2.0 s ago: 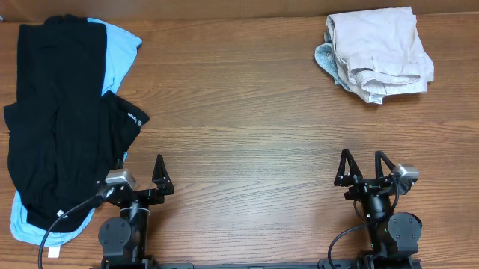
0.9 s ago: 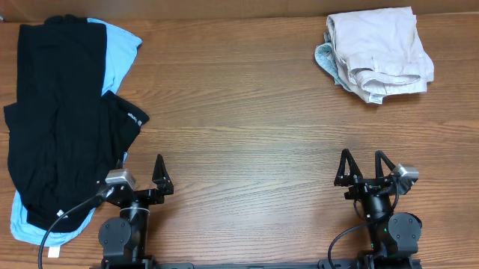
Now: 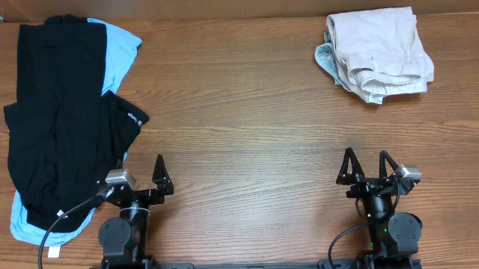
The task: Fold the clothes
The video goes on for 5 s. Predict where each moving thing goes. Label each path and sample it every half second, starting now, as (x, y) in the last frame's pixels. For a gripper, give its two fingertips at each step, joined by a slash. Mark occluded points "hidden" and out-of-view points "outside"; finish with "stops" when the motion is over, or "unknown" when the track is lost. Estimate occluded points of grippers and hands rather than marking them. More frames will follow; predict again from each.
plain black t-shirt: (57, 136) (57, 136) (57, 136) (57, 136) (57, 136) (57, 136) (100, 111) (152, 104) (166, 103) (163, 103) (147, 102)
black polo shirt with white logos: (70, 120) (70, 120) (70, 120) (70, 120) (70, 120) (70, 120) (99, 95) (141, 88) (152, 89) (150, 89) (138, 87)
light blue shirt: (70, 130) (70, 130) (70, 130) (70, 130) (70, 130) (70, 130) (107, 114) (153, 108) (163, 108) (160, 107) (147, 106)
robot's left gripper: (121, 161)/(157, 155) (125, 158)/(164, 156) (117, 119)/(159, 117) (132, 99)/(168, 99) (134, 121)/(163, 121) (147, 120)/(148, 120) (169, 66)/(170, 66) (204, 29)/(204, 29) (193, 27)/(220, 31) (179, 113)/(211, 113) (181, 133)/(212, 131)
robot's right gripper: (348, 149)/(381, 152) (341, 150)/(377, 145) (333, 118)/(370, 115) (299, 95)/(322, 92) (286, 105)/(303, 103) (285, 110)/(302, 109) (286, 111)/(304, 110) (286, 113)/(304, 113) stops

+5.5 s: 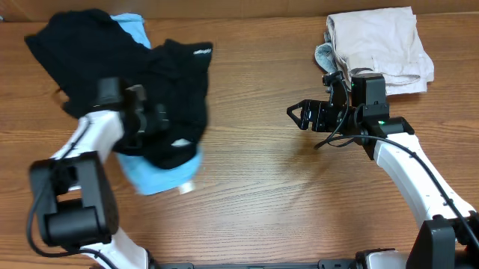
plain black t-shirt: (130, 102) (104, 112) (78, 123) (69, 129) (71, 131) (74, 132) (75, 130) (74, 123) (70, 106) (63, 79) (88, 66)
black polo shirt with white logos: (126, 85) (108, 99) (90, 113) (82, 118) stops
light blue shirt: (133, 105) (111, 113) (88, 122) (79, 126) stops
robot's left gripper: (137, 137)/(166, 124) (76, 173)/(103, 150) (62, 179)/(88, 153) (52, 118)/(81, 94) (83, 114)/(113, 99) (98, 107)/(118, 96) (116, 104)/(116, 104) (102, 67)/(102, 67) (104, 60)/(104, 60) outside outside

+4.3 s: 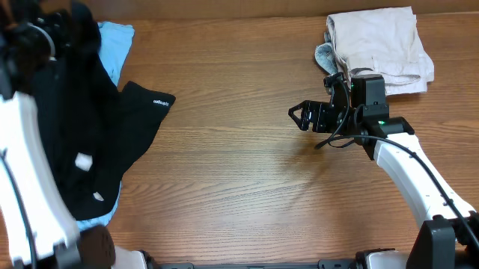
plain black t-shirt: (66, 90) (60, 64) (130, 69) (199, 75) (239, 76) (237, 71) (236, 71) (235, 74) (234, 76) (240, 75) (274, 58)
robot's left gripper: (69, 17)/(70, 17) outside outside outside outside outside outside outside outside outside outside
robot's right gripper: (290, 114)/(313, 115) (290, 114)/(313, 115) (287, 113)/(309, 113) (280, 117)/(297, 114) (279, 116)/(295, 110) (271, 123)/(286, 111) (250, 129)/(263, 113) (252, 124)/(267, 108) (238, 131)/(244, 123) (271, 119)/(271, 119) (361, 47)/(361, 47)

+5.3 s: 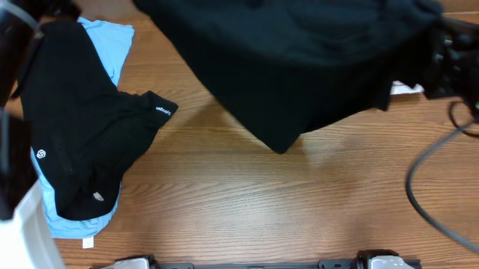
plain black t-shirt: (292, 49) (243, 84) (250, 95) (253, 80) (265, 27) (260, 38) (244, 67) (247, 82) (253, 103) (253, 120) (253, 121)
robot's left gripper: outside outside outside outside outside (114, 28)/(115, 28) (121, 85)/(121, 85) (117, 101)/(117, 101) (134, 150)/(134, 150) (134, 164)/(167, 154) (117, 137)/(149, 125)
robot's right gripper: (432, 24)/(432, 24) (463, 47)/(463, 47) (472, 60)/(472, 60) outside outside (335, 51)/(336, 51) (335, 81)/(336, 81) (345, 87)/(345, 88) (340, 161)/(346, 163) (323, 166)/(344, 173) (321, 153)/(338, 159)

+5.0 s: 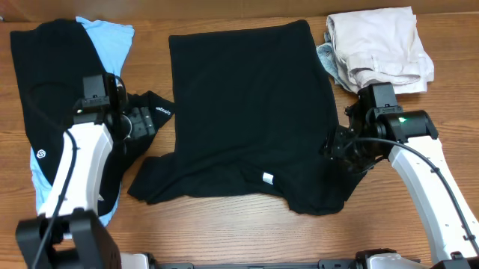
plain black t-shirt: (253, 121) (253, 121) (253, 121) (253, 121) (253, 121) (253, 121) (253, 121) (253, 121) (253, 121) (250, 123) (225, 128)
black polo shirt with white logos: (82, 120) (82, 120) (71, 120) (51, 120) (43, 122) stops
light blue shirt: (79, 126) (79, 126) (71, 126) (55, 127) (49, 127) stops
robot's left gripper: (119, 136)/(147, 125) (131, 143)/(131, 143) (110, 145)/(110, 145) (69, 158)/(76, 152) (38, 164)/(67, 141) (71, 85)/(103, 74) (142, 23)/(178, 22) (162, 52)/(192, 51) (167, 52)/(194, 51) (179, 54)/(179, 54) (117, 79)/(117, 79)
robot's right gripper: (321, 152)/(338, 158) (321, 151)/(337, 157) (321, 150)/(337, 156) (321, 147)/(337, 153) (321, 146)/(337, 152) (319, 143)/(338, 150) (317, 141)/(335, 147) (317, 143)/(336, 150) (317, 143)/(336, 150) (317, 141)/(335, 147) (316, 134)/(334, 140)

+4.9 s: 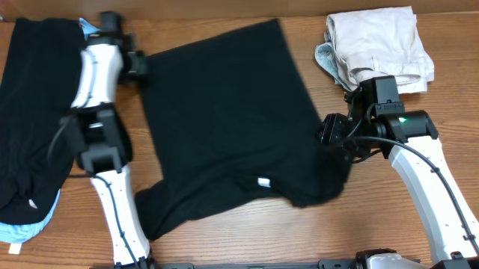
plain black t-shirt: (236, 130) (191, 123) (193, 123) (203, 119) (213, 116) (222, 114) (222, 114) (222, 114) (222, 114) (217, 115) (212, 117)
robot's left gripper: (137, 76)/(137, 76) (84, 92)/(105, 81) (82, 50)/(110, 38) (86, 9)/(126, 5) (87, 11)/(127, 8) (102, 19)/(140, 17) (111, 50)/(149, 52) (114, 93)/(148, 91) (108, 134)/(137, 126) (103, 152)/(130, 139) (89, 153)/(119, 136)
robot's right gripper: (316, 135)/(335, 142) (310, 135)/(327, 142) (301, 150)/(318, 156) (296, 162)/(307, 165) (323, 134)/(323, 134) (344, 99)/(356, 103) (314, 96)/(347, 103) (279, 129)/(313, 131) (276, 133)/(311, 134) (277, 132)/(313, 133) (278, 130)/(315, 131)

